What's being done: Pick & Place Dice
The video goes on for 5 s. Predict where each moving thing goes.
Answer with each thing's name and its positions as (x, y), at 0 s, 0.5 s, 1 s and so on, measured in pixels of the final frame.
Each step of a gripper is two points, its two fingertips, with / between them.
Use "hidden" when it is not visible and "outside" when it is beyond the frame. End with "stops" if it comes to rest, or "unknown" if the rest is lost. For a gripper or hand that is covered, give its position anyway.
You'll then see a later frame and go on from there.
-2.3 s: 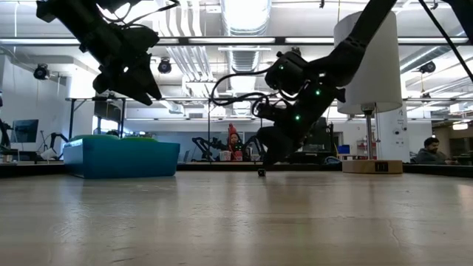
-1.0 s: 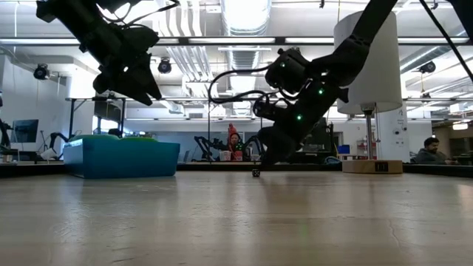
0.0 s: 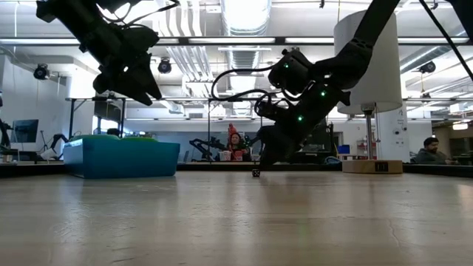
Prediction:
small black die: (256, 173) (255, 173) (255, 173) (255, 173) (250, 174) (239, 175) (230, 177) (224, 178) stops
robot's left gripper: (152, 104)/(161, 98) (152, 104)/(161, 98) (152, 104)/(161, 98) (152, 105)/(160, 99) (151, 105)/(160, 99) (151, 105)/(161, 99) (152, 105)/(160, 99) (152, 105)/(160, 99) (161, 101)/(168, 94) (183, 108)/(183, 103) (198, 112)/(194, 108)
robot's right gripper: (260, 167)/(260, 167) (258, 168)/(258, 168) (258, 164)/(258, 164) (252, 178)/(252, 178) (247, 180)/(247, 180) (240, 180)/(240, 180) (232, 178)/(232, 178) (225, 164)/(225, 164) (233, 113)/(233, 113) (258, 81)/(258, 81) (271, 72)/(271, 72)

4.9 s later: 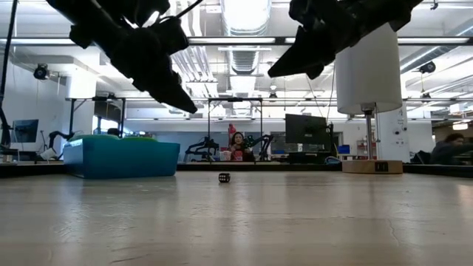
small black die: (224, 178) (224, 178) (224, 178) (224, 178) (224, 178) (224, 178) (225, 178) (220, 161) (206, 119) (157, 110) (136, 132)
robot's left gripper: (196, 111)/(193, 106) (216, 121)/(210, 118) (240, 146)/(237, 146) (232, 161)/(229, 163) (229, 176)/(226, 179) (229, 179)/(226, 182) (227, 180)/(226, 181) (232, 169)/(231, 170) (211, 122)/(211, 122) (154, 107)/(156, 108) (132, 135)/(135, 136)
robot's right gripper: (270, 75)/(270, 75) (275, 66)/(275, 66) (277, 66)/(277, 66) (276, 66)/(276, 66) (276, 65)/(276, 65) (276, 65)/(276, 65) (276, 64)/(276, 64) (276, 64)/(276, 64) (277, 67)/(277, 67) (276, 66)/(276, 66) (275, 64)/(275, 64)

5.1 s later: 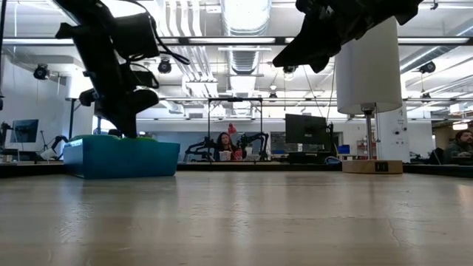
robot's left gripper: (131, 136)/(134, 137) (134, 135)/(137, 136) (134, 135)/(138, 136) (133, 135)/(138, 136) (132, 134)/(140, 137) (146, 113)/(146, 113) (143, 70)/(143, 70) (125, 39)/(125, 39) (116, 17)/(116, 17) (101, 19)/(101, 19) (100, 19)/(100, 18)
robot's right gripper: (275, 64)/(275, 64) (275, 64)/(275, 64) (275, 64)/(275, 64) (274, 63)/(274, 63) (274, 63)/(274, 63) (280, 46)/(280, 46) (307, 15)/(307, 15) outside outside outside outside

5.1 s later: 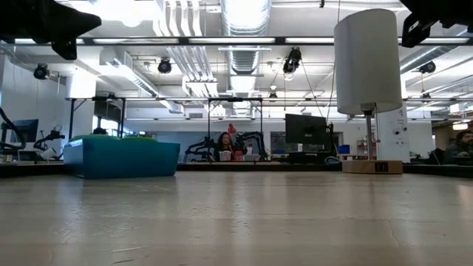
robot's left gripper: (100, 19)/(100, 19) (100, 34)/(100, 34) (101, 49)/(101, 48) stops
robot's right gripper: outside (386, 29)/(386, 29) (383, 39)/(383, 39) (380, 44)/(380, 44) stops

